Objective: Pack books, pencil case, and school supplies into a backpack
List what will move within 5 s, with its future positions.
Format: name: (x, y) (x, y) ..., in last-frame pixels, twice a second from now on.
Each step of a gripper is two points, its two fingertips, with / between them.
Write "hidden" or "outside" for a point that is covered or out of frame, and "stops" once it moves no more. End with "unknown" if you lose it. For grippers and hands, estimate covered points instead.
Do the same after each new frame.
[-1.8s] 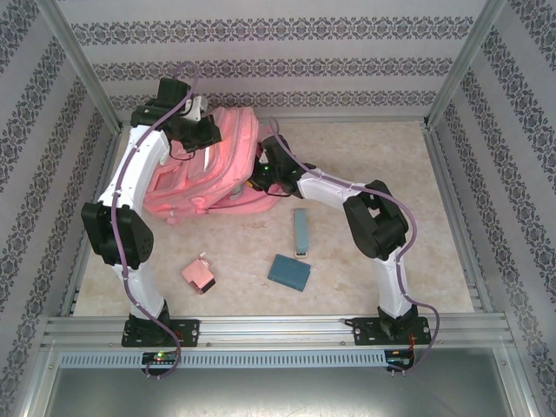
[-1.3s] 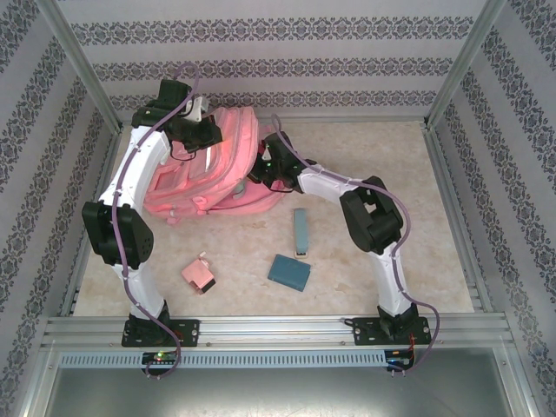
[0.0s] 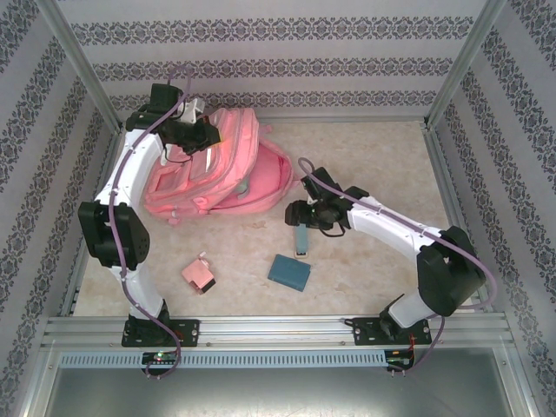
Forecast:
slim gray-blue case: (301, 232) (298, 211) (296, 191) (281, 176) (262, 168) stops
robot's right gripper: (288, 218)/(307, 220) (293, 241)/(305, 241) (295, 219)/(305, 220) (265, 170)/(274, 172) (254, 172)/(263, 174) (243, 167)/(261, 171) (263, 177)/(284, 178) (231, 232)/(254, 223) (194, 274)/(217, 256) (189, 286)/(208, 268) (196, 284)/(212, 270)

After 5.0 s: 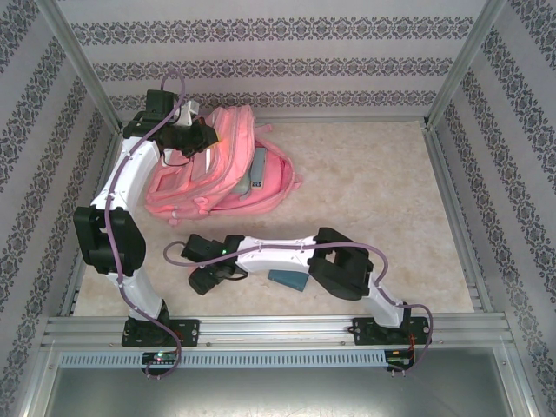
pink pencil sharpener: (202, 273) (242, 232) (257, 202) (272, 171) (271, 173) (271, 175) (271, 174) (270, 173) (269, 175) (267, 179) (265, 184)
robot's right gripper: (197, 284)/(212, 270) (234, 240)/(253, 231) (271, 184)/(290, 183) (259, 170)/(277, 173) (256, 170)/(279, 174) (274, 164)/(295, 167) (291, 176)/(298, 178) (290, 176)/(290, 176) (309, 161)/(310, 161) (291, 168)/(296, 169) (283, 175)/(287, 175)

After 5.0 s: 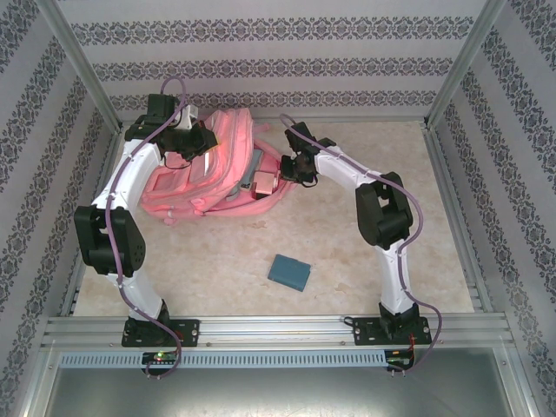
teal wallet: (289, 273) (289, 273) (289, 273) (289, 273) (289, 273) (289, 274) (287, 276) (284, 277) (277, 268) (254, 228) (242, 203)
robot's right gripper: (283, 175)/(287, 176) (288, 165)/(288, 165) (281, 150)/(290, 152) (280, 212)/(304, 209) (276, 274)/(301, 259) (274, 288)/(298, 269) (277, 286)/(300, 267) (273, 291)/(296, 272) (277, 284)/(293, 271) (250, 231)/(262, 216) (242, 207)/(251, 190)

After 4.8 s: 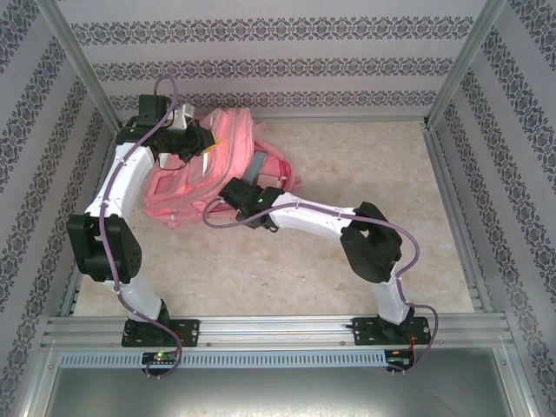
pink backpack: (215, 168) (215, 168) (215, 169) (215, 169) (216, 169) (215, 169) (217, 175) (219, 180) stops
slim gray-blue case: (253, 171) (253, 172) (254, 172) (255, 172) (255, 172) (245, 162) hidden hidden hidden hidden hidden
teal wallet: (244, 205) (238, 201) (234, 198) (242, 197) (243, 195) (238, 189) hidden hidden hidden hidden hidden
robot's left gripper: (204, 136)/(204, 135) (204, 136)/(204, 135) (204, 136)/(204, 135) (206, 136)/(207, 136) (207, 137)/(207, 136) (208, 136)/(208, 136) (211, 138)/(212, 137) (206, 145)/(214, 137) (161, 198)/(169, 187) (171, 228)/(176, 217) (176, 226)/(180, 216)
robot's right gripper: (247, 212)/(257, 196) (238, 201)/(246, 183) (236, 207)/(249, 180) (251, 202)/(264, 189) (256, 205)/(256, 205) (240, 195)/(241, 195) (256, 201)/(261, 200) (276, 204)/(285, 204) (259, 214)/(270, 213) (240, 220)/(252, 218) (219, 231)/(234, 227)

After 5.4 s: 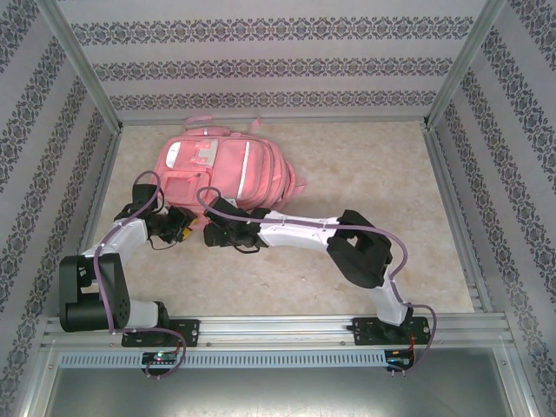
pink backpack: (222, 180) (222, 180) (221, 180) (219, 180) (218, 180) (214, 179) (210, 179) (207, 178) (203, 183) (195, 191) (193, 192)
robot's left gripper: (177, 225)/(181, 216) (179, 225)/(183, 216) (179, 225)/(183, 216) (182, 219)/(182, 218) (167, 218)/(168, 218) (158, 210)/(158, 209) (172, 220)/(178, 207) (204, 224)/(208, 209) (190, 219)/(190, 218) (158, 229)/(158, 229) (128, 230)/(133, 222)
robot's right gripper: (207, 236)/(222, 234) (200, 232)/(214, 232) (207, 233)/(209, 233) (211, 234)/(211, 234) (241, 231)/(241, 231) (267, 217)/(268, 217) (237, 234)/(238, 234) (230, 240)/(231, 240) (235, 233)/(236, 233) (253, 213)/(253, 212) (209, 245)/(209, 245)

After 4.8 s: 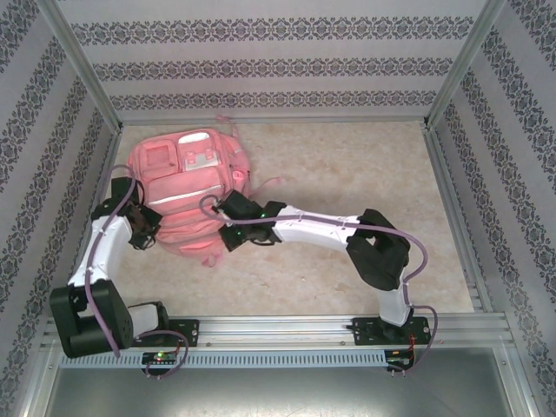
pink backpack: (190, 191) (196, 193) (199, 192) (201, 191) (200, 192) (197, 195) (193, 196) (192, 194) (227, 190) (256, 189) (268, 190)
robot's left gripper: (135, 228)/(135, 227) (150, 235)/(154, 221) (169, 234)/(172, 218) (196, 235)/(199, 219) (196, 232)/(197, 221) (189, 226)/(189, 226) (153, 234)/(153, 233) (158, 229)/(158, 229) (192, 218)/(192, 218) (246, 207)/(249, 204) (194, 195)/(219, 172)
robot's right gripper: (223, 236)/(223, 236) (211, 245)/(211, 245) (216, 245)/(217, 245) (221, 245)/(221, 245) (225, 244)/(225, 243) (236, 232)/(237, 232) (251, 204)/(252, 204) (255, 180)/(256, 180) (288, 179)/(288, 179) (336, 180)/(337, 180) (343, 168)/(364, 172)

